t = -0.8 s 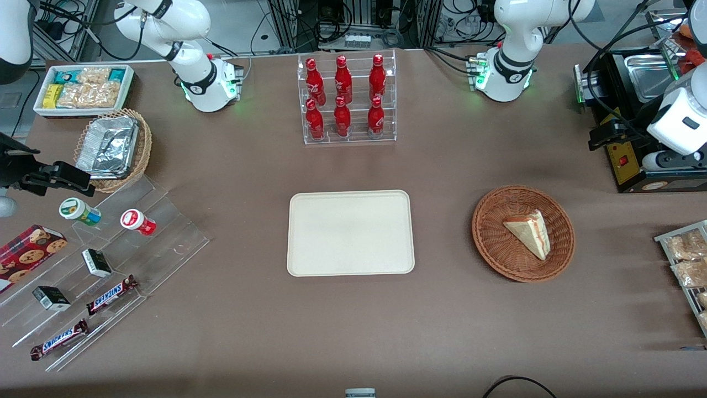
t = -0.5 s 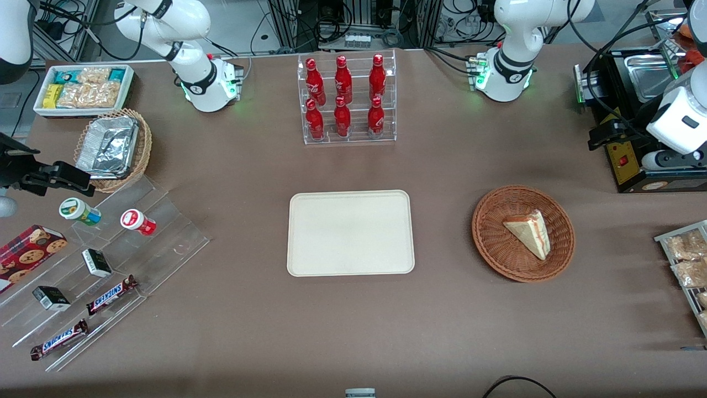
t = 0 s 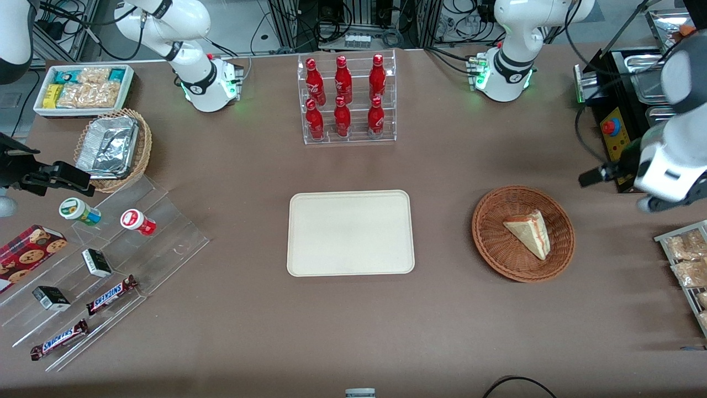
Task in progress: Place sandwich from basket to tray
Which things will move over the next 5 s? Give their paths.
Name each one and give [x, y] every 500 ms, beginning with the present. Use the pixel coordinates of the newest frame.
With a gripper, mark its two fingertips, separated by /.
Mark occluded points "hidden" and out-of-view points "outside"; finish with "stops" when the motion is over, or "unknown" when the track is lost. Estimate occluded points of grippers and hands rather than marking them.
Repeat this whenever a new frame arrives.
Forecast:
triangular sandwich: [531, 232] [531, 232] [531, 232] [531, 232] [531, 230] [528, 222] [526, 214] [471, 209] [417, 212] [386, 220] [355, 228]
right gripper: [647, 210]/[665, 205] [612, 237]/[625, 227] [591, 240]/[603, 229] [571, 242]/[582, 229] [554, 241]/[564, 228] [543, 234]/[554, 222] [533, 227]/[543, 216] [468, 217]/[483, 211] [409, 216]/[427, 213] [379, 225]/[396, 223] [348, 234]/[364, 234]

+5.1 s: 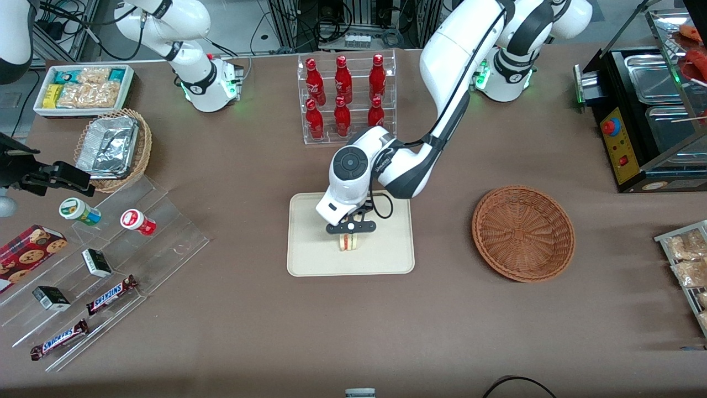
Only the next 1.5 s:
right gripper: [339, 237]/[356, 237] [405, 230]/[423, 228] [471, 224]/[491, 220] [532, 218]/[555, 212]

